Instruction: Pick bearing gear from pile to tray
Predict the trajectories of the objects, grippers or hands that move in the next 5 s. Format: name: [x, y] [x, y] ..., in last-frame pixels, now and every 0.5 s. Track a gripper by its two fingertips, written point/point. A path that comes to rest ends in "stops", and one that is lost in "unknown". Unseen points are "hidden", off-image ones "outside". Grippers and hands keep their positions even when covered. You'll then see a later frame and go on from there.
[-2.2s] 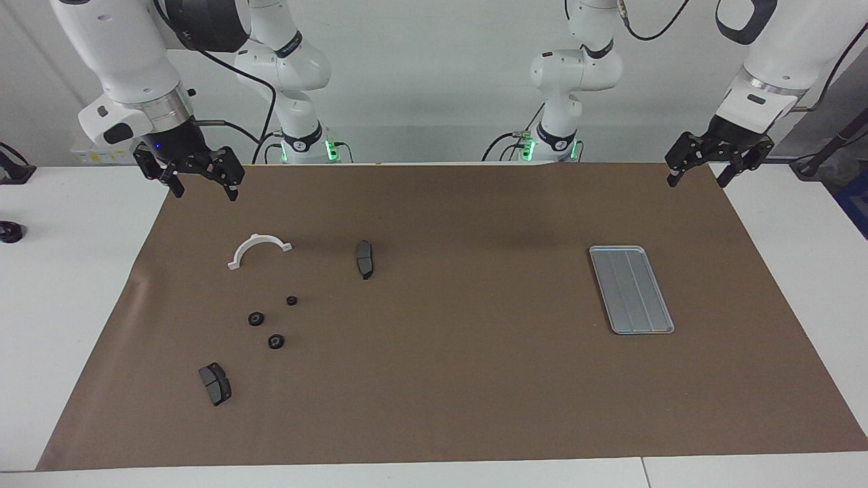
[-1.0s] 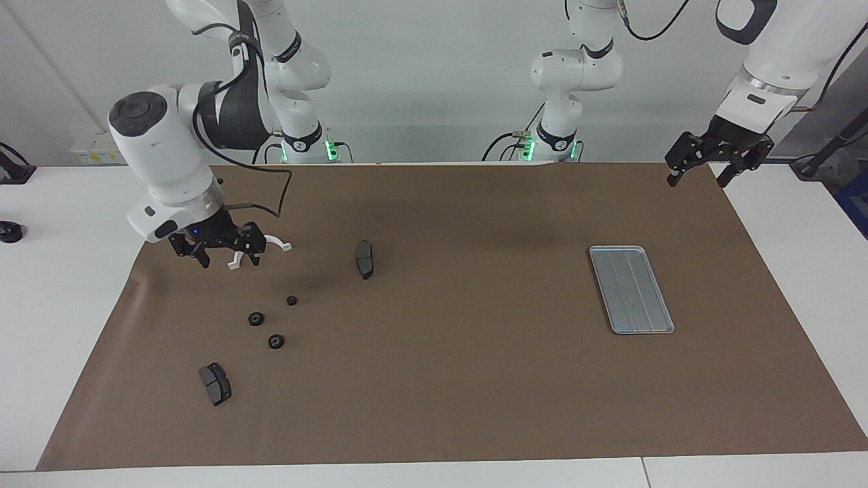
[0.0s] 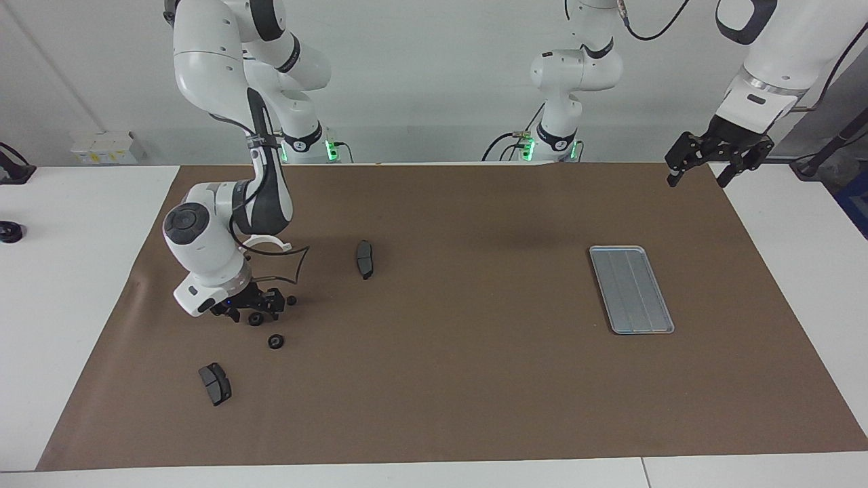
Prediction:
black bearing gear: [256, 319] [256, 319] [256, 319] [256, 319] [260, 317] [272, 312] [331, 296] [394, 278] [439, 268] [456, 281] [473, 279]
robot's left gripper: [675, 183]/[721, 183] [675, 183]/[721, 183] [675, 183]/[721, 183] [675, 183]/[721, 183] [675, 183]/[721, 183] [675, 183]/[721, 183] [674, 183]/[721, 183] [664, 185]/[711, 187] [650, 185]/[698, 188] [630, 190]/[676, 191] [639, 196]/[683, 194]
robot's right gripper: [238, 319]/[274, 317] [238, 318]/[269, 316] [243, 317]/[266, 316] [248, 317]/[263, 316] [248, 318]/[262, 317] [262, 313]/[277, 311] [323, 296]/[338, 294] [387, 278]/[401, 276] [433, 268]/[447, 264] [448, 283]/[461, 279] [468, 283]/[480, 278]

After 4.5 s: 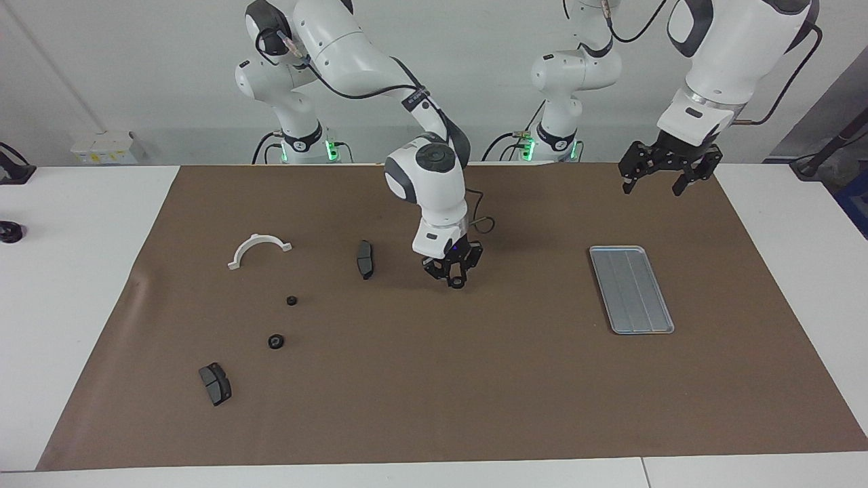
black bearing gear: [457, 282] [475, 279] [475, 284] [475, 285] [475, 286] [475, 286] [475, 286] [475, 286] [475, 286] [480, 287] [485, 289]
black bearing gear: [275, 342] [275, 342] [275, 342] [275, 342] [275, 342] [275, 342] [275, 342] [275, 342] [275, 342] [284, 339] [293, 335]
robot's left gripper: [630, 190]/[676, 191] [639, 196]/[683, 194] [634, 196]/[678, 195] [621, 228]/[662, 225] [560, 271]/[594, 262] [507, 278]/[539, 266] [468, 288]/[497, 273] [458, 287]/[487, 273] [461, 288]/[481, 278] [466, 286]/[476, 282] [477, 289]/[487, 285]
robot's right gripper: [449, 284]/[462, 280] [468, 283]/[481, 278] [460, 282]/[489, 272] [411, 299]/[444, 289] [317, 326]/[354, 317] [254, 340]/[289, 332] [253, 347]/[283, 341] [262, 345]/[288, 340] [268, 344]/[284, 341] [267, 344]/[283, 341] [285, 339]/[300, 335]

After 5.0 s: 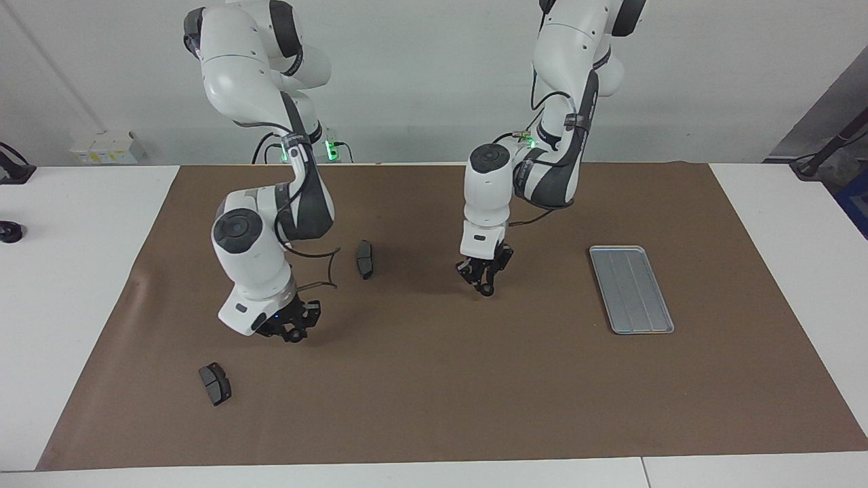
black bearing gear: [486, 289] [573, 291] [630, 289] [635, 282] [627, 281] stops
black bearing gear: [294, 335] [376, 310] [444, 283] [482, 271] [490, 276] [492, 281] stops
robot's left gripper: [481, 290]/[491, 285] [566, 288]/[578, 283] [637, 286]/[648, 283] [625, 278]/[636, 276] [618, 278]/[636, 276] [611, 282]/[645, 277] [553, 282]/[586, 274] [498, 281]/[529, 270] [478, 284]/[507, 274] [481, 284]/[499, 278] [486, 284]/[497, 280]
robot's right gripper: [291, 337]/[306, 334] [369, 314]/[384, 311] [438, 289]/[452, 286] [483, 274]/[496, 270] [489, 280]/[502, 275] [486, 280]/[506, 273] [467, 291]/[491, 283] [375, 319]/[400, 310] [294, 329]/[322, 321] [289, 316]/[315, 309] [279, 308]/[302, 302]

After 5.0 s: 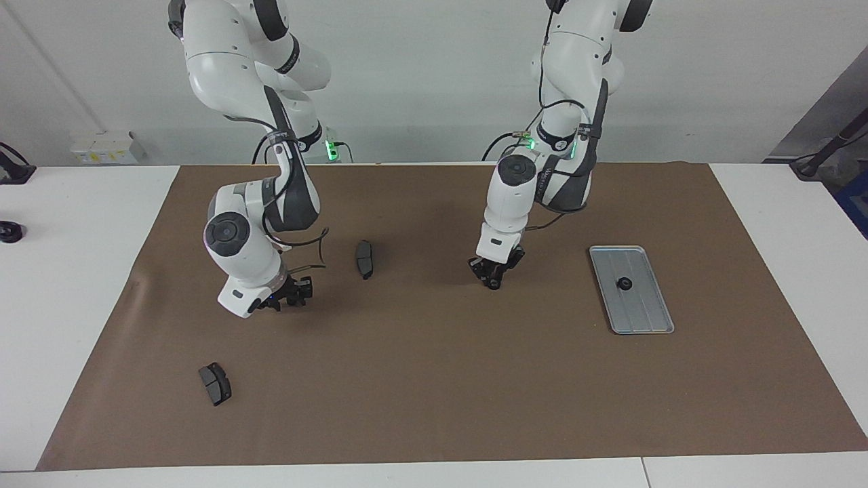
black bearing gear: [492, 282] [527, 287] [614, 289] [643, 294] [643, 304] [637, 310] stops
small black bearing gear: [292, 300] [292, 300] [292, 300] [333, 294] [403, 284] [467, 267] [491, 269] [491, 278] stops
robot's left gripper: [485, 284]/[496, 280] [519, 288]/[530, 284] [605, 288]/[617, 285] [639, 284]/[651, 282] [636, 302]/[647, 300] [628, 305]/[657, 299] [590, 305]/[624, 298] [536, 298]/[569, 289] [484, 280]/[515, 271] [479, 274]/[499, 268] [483, 278]/[502, 272]
robot's right gripper: [279, 308]/[302, 303] [283, 304]/[300, 300] [287, 303]/[296, 301] [299, 305]/[309, 303] [398, 288]/[408, 285] [465, 270]/[474, 267] [488, 273]/[496, 269] [469, 279]/[498, 269] [362, 272]/[396, 265] [241, 261]/[277, 258] [221, 232]/[257, 231]

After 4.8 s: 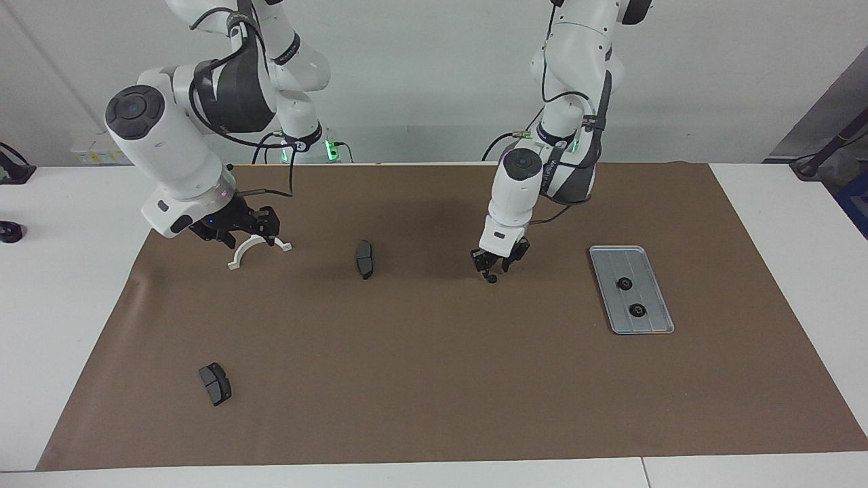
small black bearing gear: [491, 278] [491, 278] [491, 278] [502, 280] [564, 284] [641, 278] [651, 275] [637, 274] stops
robot's left gripper: [484, 276]/[503, 271] [483, 279]/[501, 274] [487, 279]/[496, 277] [489, 280]/[497, 278] [563, 283]/[571, 280] [651, 280]/[660, 279] [648, 274]/[656, 273] [629, 273]/[645, 272] [627, 268]/[665, 268] [637, 235]/[680, 236] [663, 163]/[710, 163]
robot's right gripper: [234, 245]/[270, 243] [200, 215]/[238, 214] [183, 190]/[233, 190] stops

